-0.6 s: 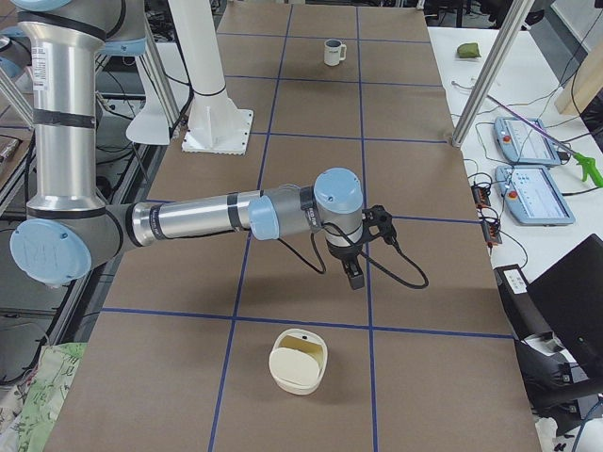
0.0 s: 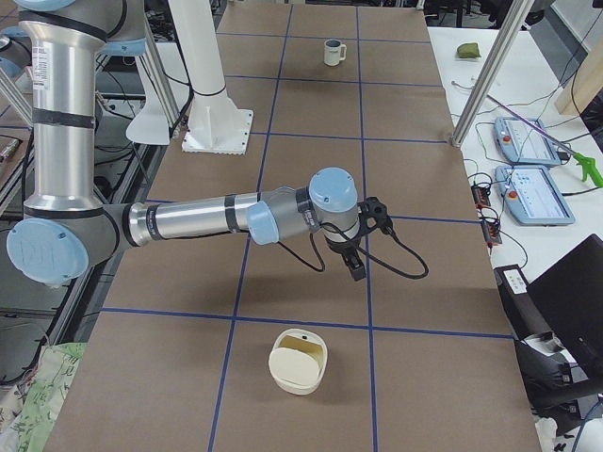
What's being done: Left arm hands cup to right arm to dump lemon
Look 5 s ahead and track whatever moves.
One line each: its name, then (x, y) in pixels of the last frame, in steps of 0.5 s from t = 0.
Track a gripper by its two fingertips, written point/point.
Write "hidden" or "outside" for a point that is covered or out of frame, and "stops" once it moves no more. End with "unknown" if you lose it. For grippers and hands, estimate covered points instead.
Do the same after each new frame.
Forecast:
robot's right gripper: (341, 246)/(356, 275) (344, 253)/(360, 281) (343, 260)/(359, 287) (343, 257)/(360, 284) (344, 257)/(360, 284) (344, 253)/(361, 279) stops

